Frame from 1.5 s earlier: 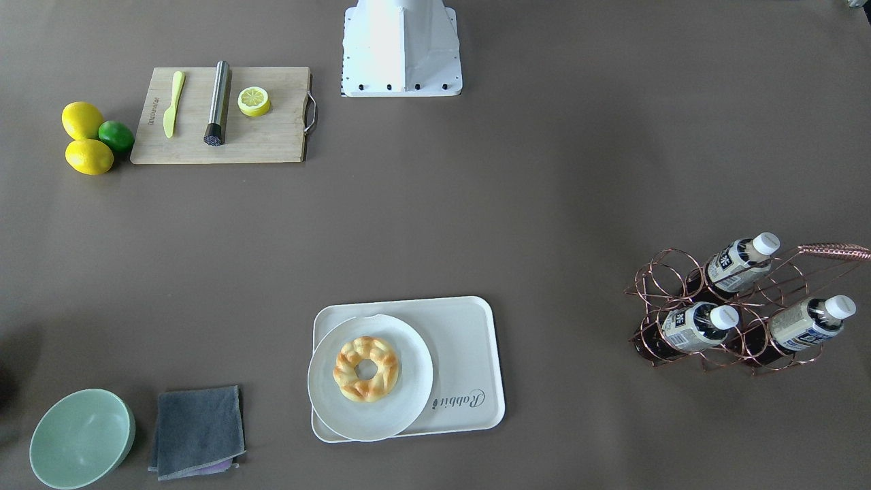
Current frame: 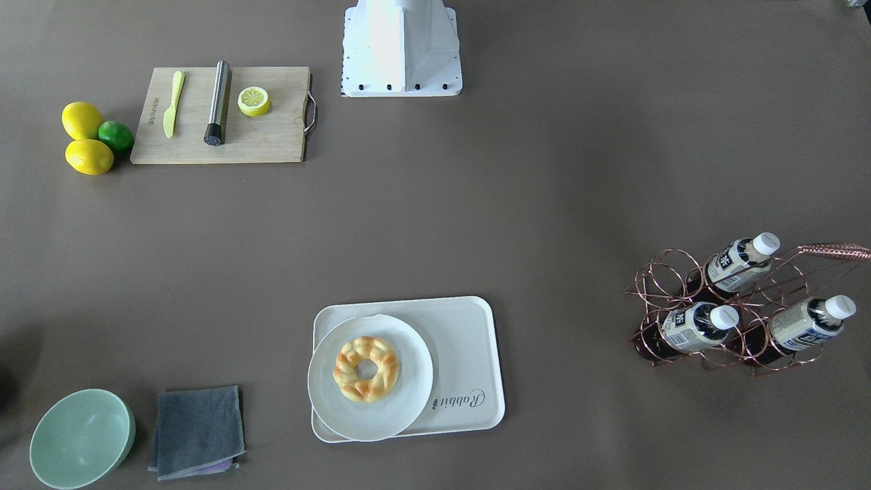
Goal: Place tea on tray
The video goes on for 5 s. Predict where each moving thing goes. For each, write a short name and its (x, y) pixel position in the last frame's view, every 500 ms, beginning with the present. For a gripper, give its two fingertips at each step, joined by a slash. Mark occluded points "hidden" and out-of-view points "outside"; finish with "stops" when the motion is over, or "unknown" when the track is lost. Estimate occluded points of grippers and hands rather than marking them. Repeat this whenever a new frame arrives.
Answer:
robot's left gripper: outside outside outside outside outside outside/(863, 150) (848, 205)/(788, 196) (810, 238)/(753, 227) (795, 251)/(742, 241) (773, 253)/(753, 249) (778, 248)/(757, 244)

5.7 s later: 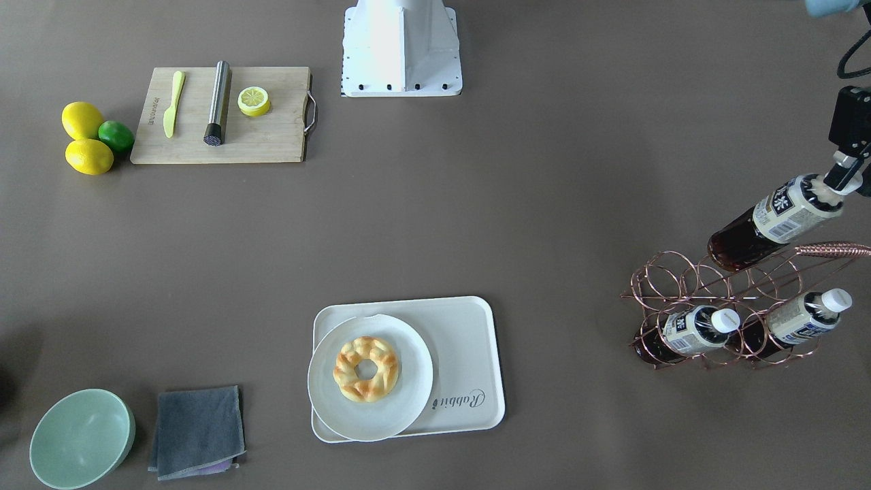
tea bottle with white cap: (776, 222) (653, 201) (530, 181) (440, 164) (420, 158) stops
robot's left gripper: (855, 194)/(831, 189) (726, 151)/(703, 147) (552, 147)/(529, 144) (451, 139)/(431, 136) (436, 133)/(417, 130) (432, 132)/(413, 129) (431, 132)/(412, 130) (431, 133)/(412, 131) (436, 130)/(404, 126) (474, 140)/(432, 134) (605, 161)/(556, 152)
robot's right gripper: outside outside outside outside outside outside outside outside outside (123, 155)/(63, 174) (286, 148)/(230, 161)

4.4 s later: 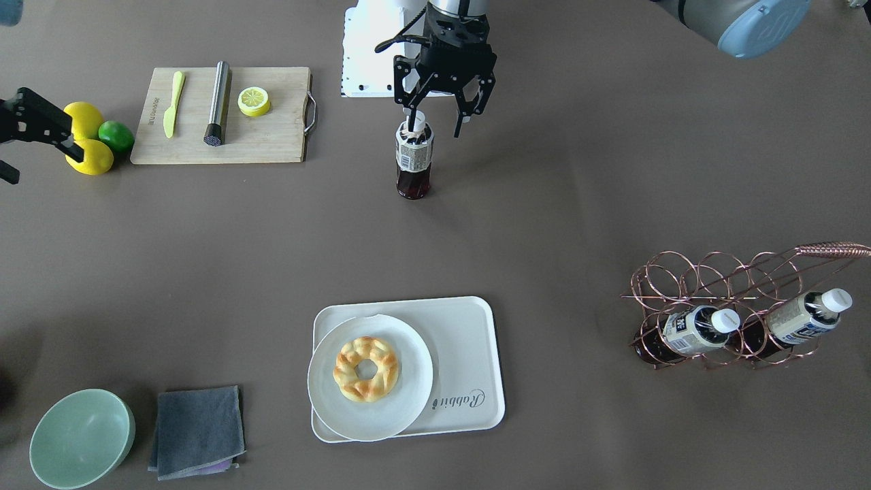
tea bottle with white cap: (414, 159) (414, 159) (414, 159) (414, 159) (414, 159) (414, 159) (416, 169) (434, 234) (451, 299) (465, 349) (469, 352)
robot's left gripper: (455, 134)/(415, 129) (573, 157)/(527, 149) (682, 169)/(624, 157) (723, 171)/(664, 159) (725, 171)/(667, 159) (729, 172)/(672, 159) (731, 173)/(674, 160) (732, 172)/(675, 160) (751, 166)/(694, 155) (759, 167)/(703, 156) (759, 168)/(703, 157)
robot's right gripper: (79, 158)/(18, 178) (254, 148)/(197, 163) (369, 144)/(311, 153) (413, 130)/(358, 135) (424, 125)/(372, 130) (431, 123)/(387, 126) (427, 127)/(404, 128) (439, 138)/(418, 139) (476, 248)/(453, 247) (487, 332)/(463, 329) (493, 338)/(465, 335)

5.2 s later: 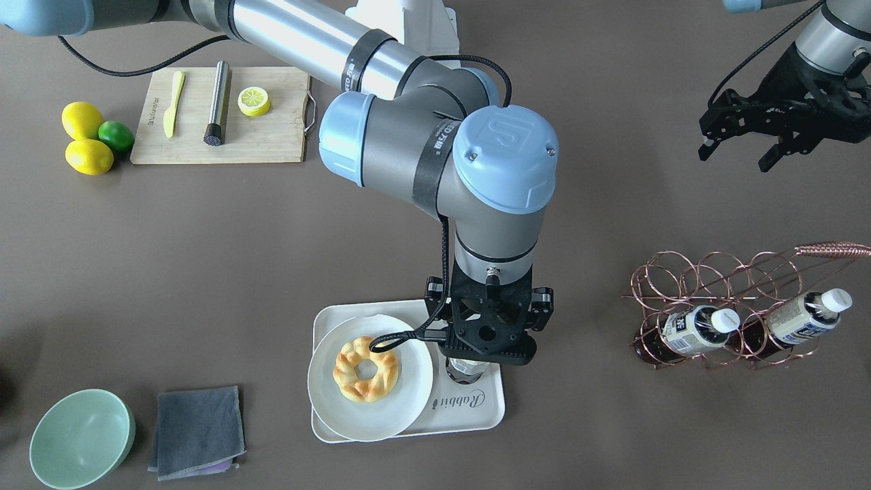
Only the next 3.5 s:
robot's left gripper: (760, 167)/(703, 156) (813, 158)/(754, 148) outside outside outside outside outside outside
robot's right gripper: (504, 335)/(460, 330) (481, 317)/(409, 315) (252, 287)/(176, 296) outside outside outside outside outside

